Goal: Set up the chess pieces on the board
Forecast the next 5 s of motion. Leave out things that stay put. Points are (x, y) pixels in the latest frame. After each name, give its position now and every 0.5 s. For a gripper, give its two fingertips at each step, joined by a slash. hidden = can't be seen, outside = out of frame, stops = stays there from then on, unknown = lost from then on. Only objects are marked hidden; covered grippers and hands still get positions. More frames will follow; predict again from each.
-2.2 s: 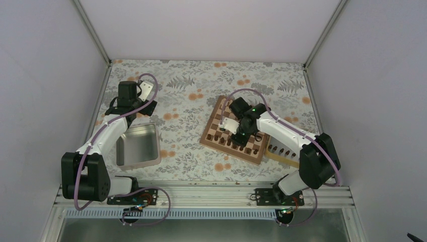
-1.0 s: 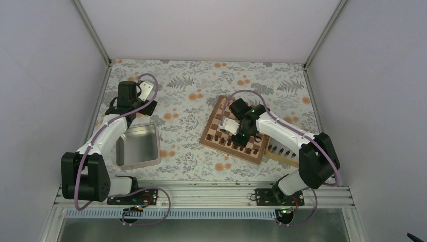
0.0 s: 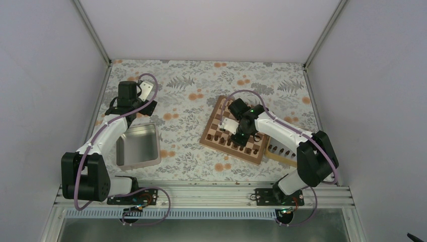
robot's right gripper: (235, 143)/(236, 141) (234, 143)/(236, 140) (234, 143)/(236, 140) (235, 143)/(236, 142) (236, 144)/(237, 142) (235, 143)/(236, 142) (235, 144)/(235, 142) (235, 145)/(236, 143) (234, 146)/(236, 142) (241, 134)/(244, 129) (286, 118)/(293, 114)

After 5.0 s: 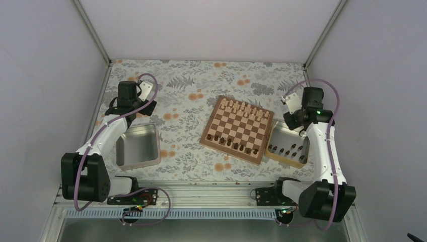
robot's right gripper: (287, 119)/(295, 115) (287, 126)/(295, 124) (297, 131)/(307, 131) (301, 132)/(311, 133) (302, 133)/(311, 133) (301, 133)/(310, 133) (297, 138)/(306, 138) (300, 145)/(311, 143) (298, 144)/(306, 142) (294, 146)/(299, 144) (291, 146)/(296, 144)

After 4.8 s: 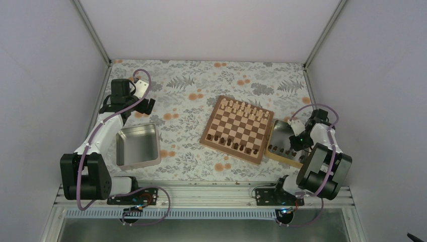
robot's right gripper: (292, 146)/(296, 145) (292, 145)/(296, 143) (292, 145)/(295, 145) (295, 135)/(296, 134) (255, 112)/(257, 111) (221, 117)/(222, 115) (212, 124)/(213, 122) (214, 132)/(215, 130) (213, 132)/(214, 129) stops

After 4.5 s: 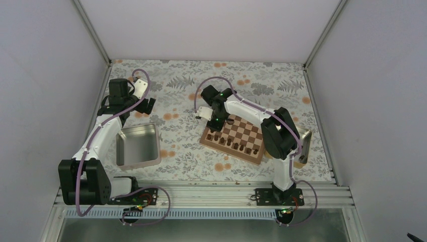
robot's right gripper: (212, 131)/(214, 128) (212, 130)/(213, 127) (256, 110)/(259, 107) (285, 139)/(290, 137) (282, 139)/(287, 137) (276, 142)/(280, 139) (272, 150)/(275, 147) (270, 149)/(273, 145) (271, 146)/(272, 146) (279, 130)/(279, 129) (275, 145)/(280, 141)

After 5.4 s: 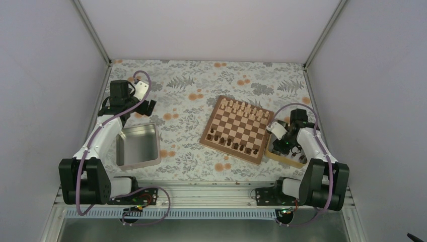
robot's right gripper: (275, 148)/(280, 144) (276, 148)/(279, 144) (279, 141)/(280, 140) (271, 125)/(272, 124) (237, 127)/(238, 125) (221, 129)/(221, 127) (219, 132)/(220, 130) (219, 133)/(219, 131) (220, 133)/(221, 129) (261, 116)/(265, 112) (277, 130)/(283, 128)

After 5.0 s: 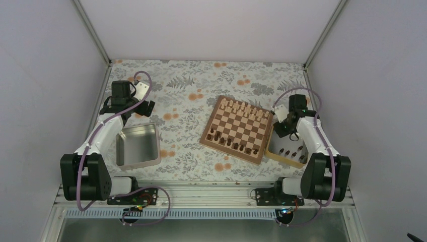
robot's right gripper: (277, 131)/(282, 128) (286, 132)/(291, 131) (286, 133)/(290, 133) (284, 133)/(288, 132) (285, 133)/(288, 132) (286, 131)/(288, 130) (285, 132)/(286, 131) (287, 131)/(288, 131) (290, 125)/(291, 124) (297, 135)/(298, 134) (288, 135)/(289, 134)

